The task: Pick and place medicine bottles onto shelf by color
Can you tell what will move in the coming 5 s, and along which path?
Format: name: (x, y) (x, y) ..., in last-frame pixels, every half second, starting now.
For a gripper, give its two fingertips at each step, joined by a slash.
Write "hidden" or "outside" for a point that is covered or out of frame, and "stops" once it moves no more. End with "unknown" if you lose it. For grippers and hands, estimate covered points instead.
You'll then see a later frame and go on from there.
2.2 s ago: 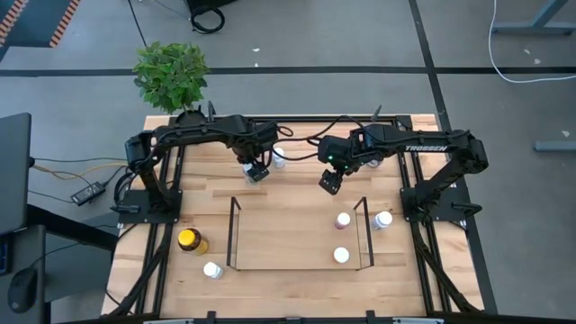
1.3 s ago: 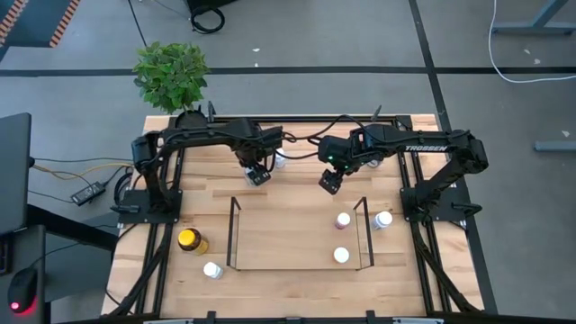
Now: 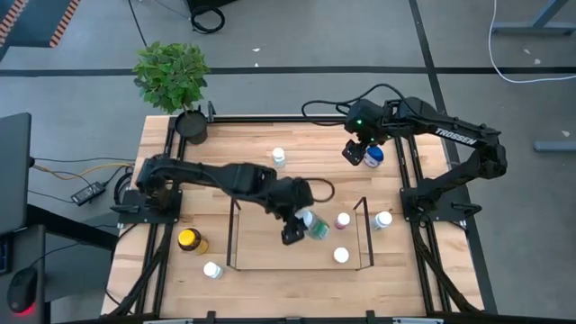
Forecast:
green bottle with white cap: (314, 226) (313, 239) (313, 248) (313, 253) (311, 255) (311, 253) (310, 251) (306, 247) hidden hidden hidden
robot's left gripper: (302, 213)/(306, 227) (303, 226)/(306, 242) (304, 234)/(306, 250) (304, 239)/(306, 255) (302, 239)/(303, 255) (302, 237)/(304, 254) (303, 235)/(305, 252) (306, 235)/(307, 253) (307, 236)/(309, 254) (316, 238)/(316, 250) (301, 215)/(303, 227)

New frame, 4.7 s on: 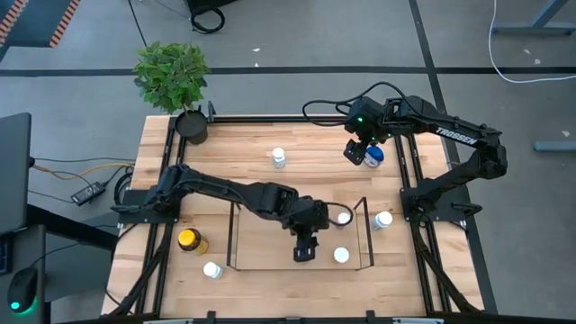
robot's left gripper: (317, 231)/(318, 244) (290, 220)/(291, 230) (287, 242)/(287, 247) (295, 248)/(295, 251) (300, 242)/(300, 245) (290, 217)/(290, 224) (290, 183)/(290, 196) (284, 164)/(284, 177) (275, 152)/(277, 164) (271, 153)/(274, 164) (269, 156)/(272, 167)
robot's right gripper: (347, 148)/(356, 135) (347, 148)/(356, 135) (344, 146)/(353, 133) (344, 146)/(353, 133) (344, 146)/(353, 134) (353, 141)/(364, 130) (368, 158)/(380, 148) (370, 151)/(385, 140) (371, 157)/(384, 147) (367, 160)/(380, 150) (370, 158)/(378, 153)

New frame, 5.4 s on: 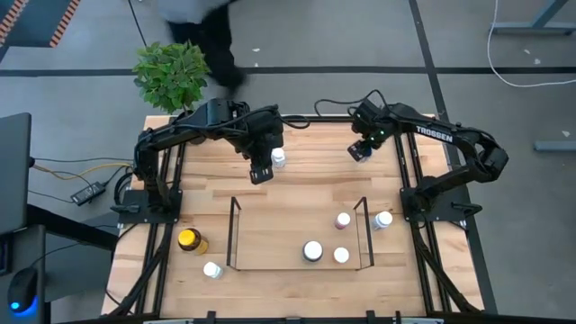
jar with blue lid: (363, 153) (329, 161) (311, 185) hidden hidden hidden (313, 219) stops
robot's left gripper: (268, 157)/(270, 167) (267, 155)/(269, 165) (251, 126)/(253, 136) (245, 123)/(246, 132) (245, 123)/(246, 132) (245, 123)/(246, 132) (244, 123)/(246, 134) (231, 130)/(233, 140) (215, 126)/(218, 134) (205, 122)/(209, 129) (206, 122)/(209, 129)
robot's right gripper: (359, 153)/(366, 148) (331, 163)/(336, 154) (312, 193)/(317, 183) (311, 220)/(317, 210) (313, 224)/(319, 214) (310, 224)/(317, 213) (309, 225)/(319, 211) (284, 179)/(296, 168) (271, 161)/(282, 153) (274, 155)/(287, 146) (272, 158)/(285, 150)

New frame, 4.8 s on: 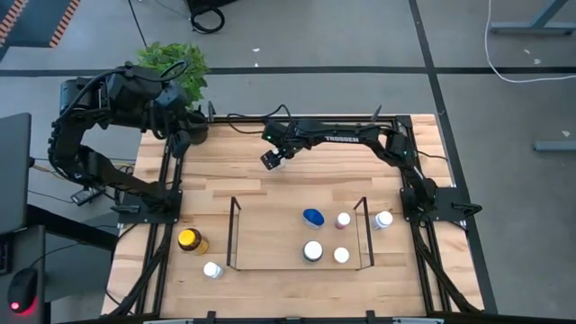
small white bottle: (279, 158) (280, 158) (282, 173) hidden (277, 214) (278, 214) (278, 215) (279, 216) stops
robot's right gripper: (272, 160)/(285, 152) (274, 157)/(284, 151) (275, 163)/(282, 157) (275, 185)/(278, 176) (279, 214)/(280, 203) (278, 220)/(278, 209) (280, 222)/(281, 211) (283, 222)/(284, 212) (284, 224)/(286, 210) (284, 225)/(286, 210) (281, 211)/(285, 196)

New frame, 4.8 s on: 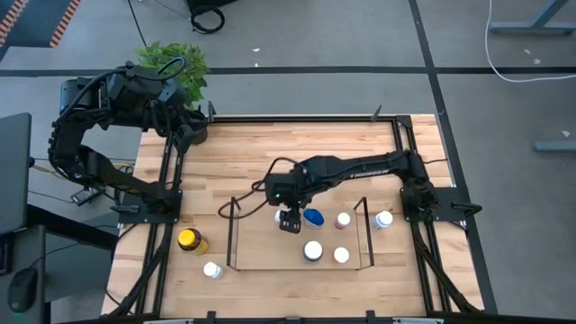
amber bottle with yellow cap: (193, 241) (193, 241) (193, 241) (193, 241) (194, 243) (195, 245) (191, 240) (187, 229) (199, 198) (220, 179) (246, 193)
robot's left gripper: (204, 119)/(208, 124) (207, 147)/(212, 155) (180, 197)/(187, 210) (181, 224)/(182, 241) (186, 232)/(184, 250) (191, 235)/(189, 253) (193, 235)/(194, 249) (183, 222)/(186, 235) (191, 190)/(195, 204) (210, 169)/(213, 185) (242, 183)/(243, 199)
robot's right gripper: (283, 219)/(286, 204) (282, 199)/(287, 185) (293, 165)/(301, 150) (293, 158)/(302, 144) stops

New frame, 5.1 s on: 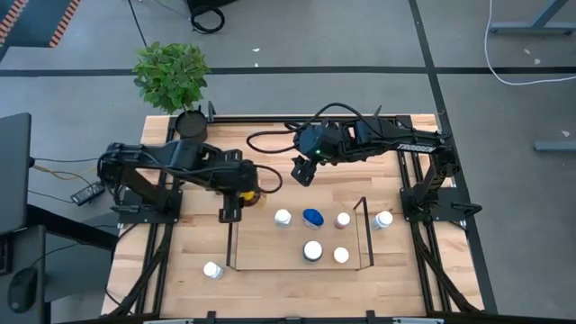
amber bottle with yellow cap: (251, 195) (252, 198) (253, 218) stops
robot's left gripper: (247, 184)/(248, 200) (251, 189)/(252, 204) (251, 206)/(251, 220) (253, 210)/(253, 224) (253, 210)/(253, 224) (253, 207)/(253, 224) (253, 205)/(254, 226) (254, 201)/(255, 227) (236, 196)/(239, 222) (211, 236)/(207, 266) (200, 254)/(192, 280)

